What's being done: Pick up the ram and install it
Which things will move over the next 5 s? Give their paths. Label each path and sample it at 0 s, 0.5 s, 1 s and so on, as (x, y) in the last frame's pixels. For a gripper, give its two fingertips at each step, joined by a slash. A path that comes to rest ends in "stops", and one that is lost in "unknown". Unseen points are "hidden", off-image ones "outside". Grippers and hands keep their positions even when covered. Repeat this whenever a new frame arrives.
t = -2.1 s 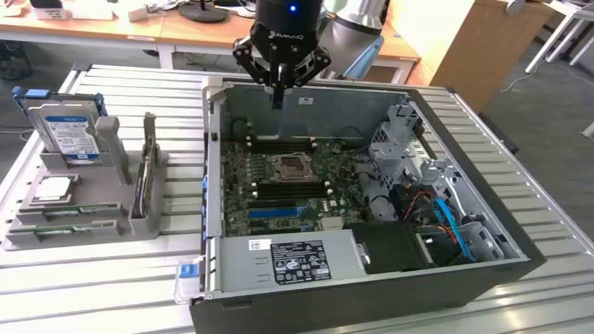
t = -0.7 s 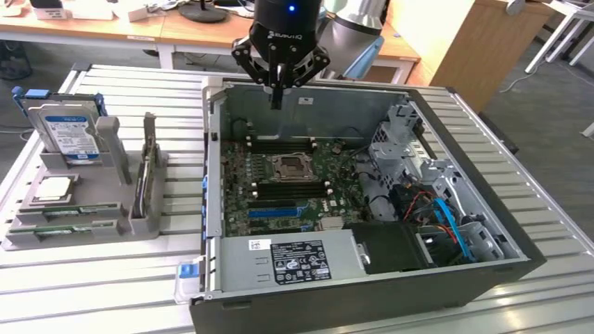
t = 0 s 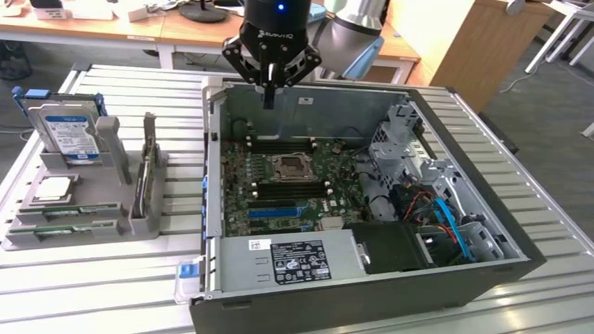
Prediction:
black robot gripper: (265, 109)/(271, 109) (259, 109)/(264, 109) (252, 108)/(258, 108) (245, 108)/(250, 108) (238, 108)/(243, 108) (230, 107)/(235, 107) (222, 107)/(227, 107) (214, 107)/(219, 107) (205, 107)/(211, 107) (198, 106)/(203, 106) (190, 106)/(196, 106)

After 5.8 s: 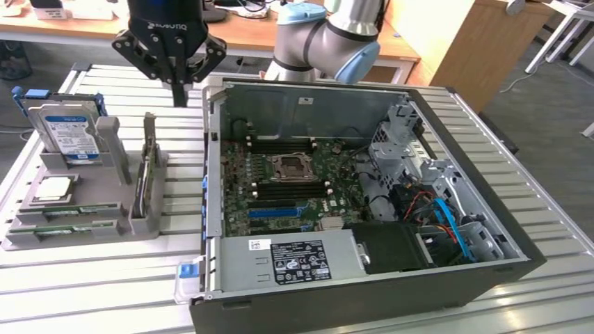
black robot gripper: (178, 106)/(184, 106) (171, 106)/(176, 106) (164, 106)/(169, 106) (157, 106)/(162, 106) (149, 105)/(155, 105) (142, 105)/(147, 105) (134, 105)/(140, 105) (126, 104)/(132, 104) (118, 104)/(124, 104) (110, 103)/(116, 103) (102, 103)/(108, 103)

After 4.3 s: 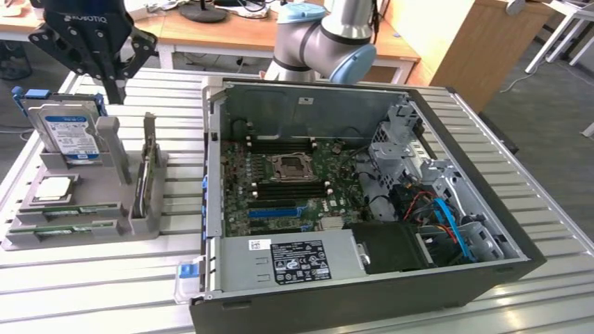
black robot gripper: (113, 103)/(119, 103) (105, 103)/(111, 103) (98, 103)/(103, 103) (90, 102)/(96, 102) (82, 102)/(88, 102) (75, 102)/(81, 102) (68, 102)/(73, 102) (60, 102)/(66, 102) (52, 102)/(58, 102) (45, 102)/(50, 102) (41, 102)/(47, 102)

